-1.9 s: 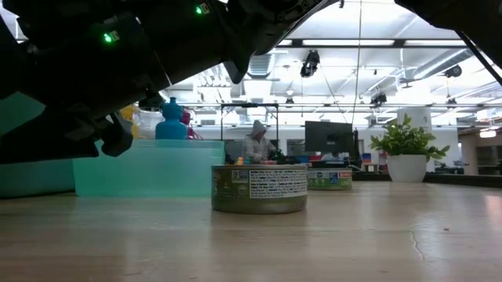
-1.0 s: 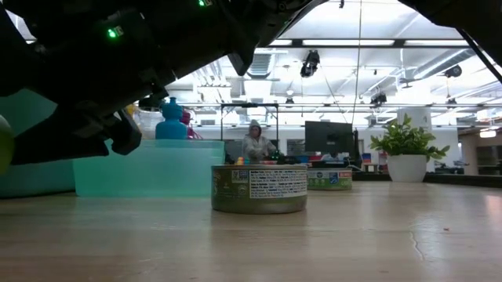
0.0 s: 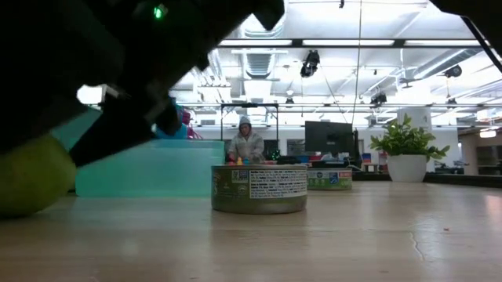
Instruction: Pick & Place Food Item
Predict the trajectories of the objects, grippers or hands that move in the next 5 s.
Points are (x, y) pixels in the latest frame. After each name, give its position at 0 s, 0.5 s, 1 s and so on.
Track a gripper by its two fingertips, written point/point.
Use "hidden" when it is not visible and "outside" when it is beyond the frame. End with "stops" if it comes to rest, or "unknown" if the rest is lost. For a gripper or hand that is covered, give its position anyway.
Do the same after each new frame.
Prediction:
green pear: (20, 174) (9, 159) (7, 160) (5, 160) stops
robot's left gripper: (161, 76)/(157, 57) (159, 78)/(155, 60) (158, 80)/(154, 63) (157, 81)/(153, 64) (155, 84)/(150, 68) (153, 87)/(148, 71) stops
robot's right gripper: outside/(72, 160) (26, 80)/(109, 102) outside outside outside outside outside outside outside outside outside

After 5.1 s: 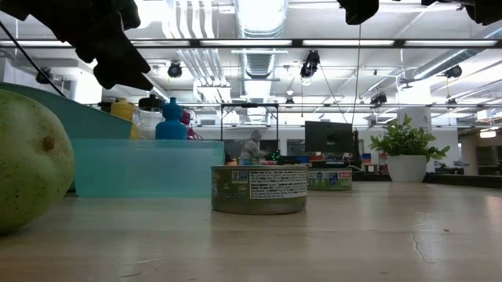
robot's left gripper: (152, 88)/(148, 71) (149, 77)/(142, 53) (137, 34)/outside (113, 31)/outside (73, 69)/(51, 40) outside outside outside outside outside outside

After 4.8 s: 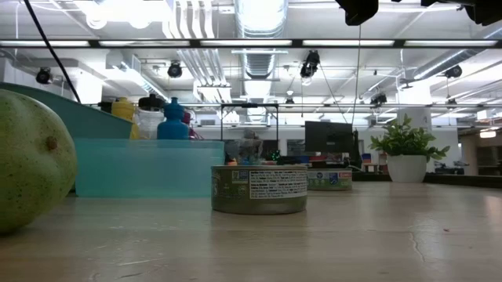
green pear: (4, 161) (11, 162) (16, 162) (17, 162) (18, 151) (24, 108) (50, 11) (43, 36) (37, 62) (32, 88) (30, 101)
robot's left gripper: outside outside outside outside outside outside (22, 36)/outside (17, 54)/(5, 30) (6, 43)/(4, 28) outside/(0, 83) outside/(4, 93)

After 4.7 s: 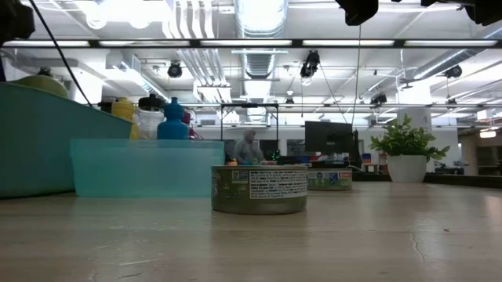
robot's left gripper: outside/(3, 95) outside/(2, 93) outside/(4, 95) outside/(4, 93) (2, 80)/(10, 63) (85, 14)/outside outside (215, 33)/(215, 14) (219, 17)/(213, 2) (151, 10)/(151, 10) (114, 9)/(113, 9)

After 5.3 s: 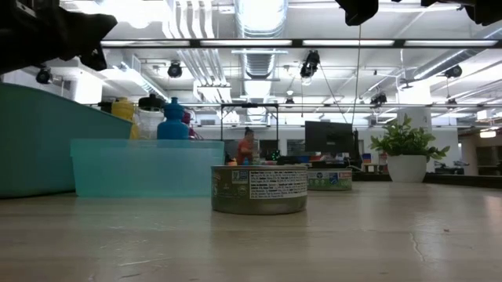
robot's left gripper: (115, 18)/(115, 18) (118, 40)/(118, 40) (119, 63)/(119, 63) (119, 63)/(119, 63) (119, 63)/(119, 63) (119, 62)/(119, 62) (119, 63)/(119, 63) (119, 64)/(119, 64) (119, 64)/(119, 64) stops
robot's right gripper: outside outside outside outside outside outside outside outside outside outside/(290, 26) (280, 6)/(325, 58)

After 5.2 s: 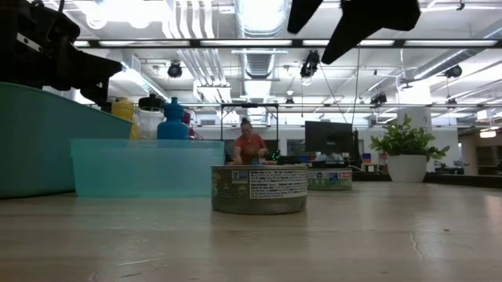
robot's left gripper: (120, 68)/(119, 68) (120, 68)/(119, 68) (120, 68)/(119, 68) (120, 68)/(120, 68) (120, 68)/(119, 68) (108, 27)/(108, 27) (118, 21)/(118, 21) (154, 4)/(154, 4) (214, 43)/(213, 43) (235, 98)/(235, 97) (226, 108)/(226, 108)
robot's right gripper: (296, 36)/(326, 63) (305, 103)/(321, 109) (332, 67)/(331, 74) (357, 83)/(347, 88) (332, 85)/(327, 86) (328, 93)/(324, 92) (332, 116)/(328, 113) (336, 119)/(330, 117) (348, 123)/(338, 124) (361, 141)/(350, 143) (346, 183)/(338, 178)

